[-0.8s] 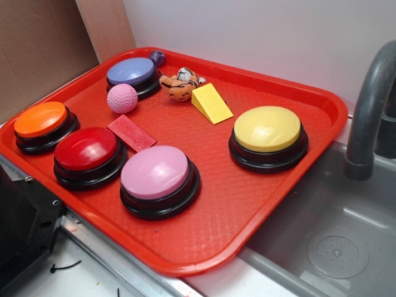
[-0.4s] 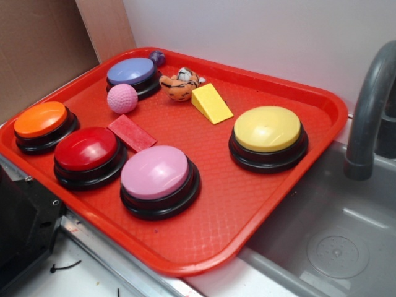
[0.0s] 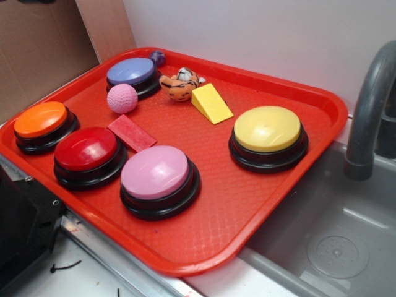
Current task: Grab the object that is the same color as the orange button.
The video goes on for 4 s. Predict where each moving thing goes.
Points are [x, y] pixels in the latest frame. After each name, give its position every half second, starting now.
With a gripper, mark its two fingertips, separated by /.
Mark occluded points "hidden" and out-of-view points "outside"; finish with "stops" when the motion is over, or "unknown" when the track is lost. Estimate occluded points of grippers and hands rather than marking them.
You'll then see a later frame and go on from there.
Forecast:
orange plush tiger: [181, 85] [181, 85] [181, 85] [181, 85] [181, 85] [181, 79] [171, 62] [161, 45] [151, 28]
robot's right gripper: outside [56, 20]/[106, 13] [112, 44]/[160, 30] [147, 68]/[192, 55] [164, 87]/[205, 76] [170, 96]/[209, 88] [180, 92]/[205, 87] [181, 73]/[207, 71] [149, 49]/[176, 48]

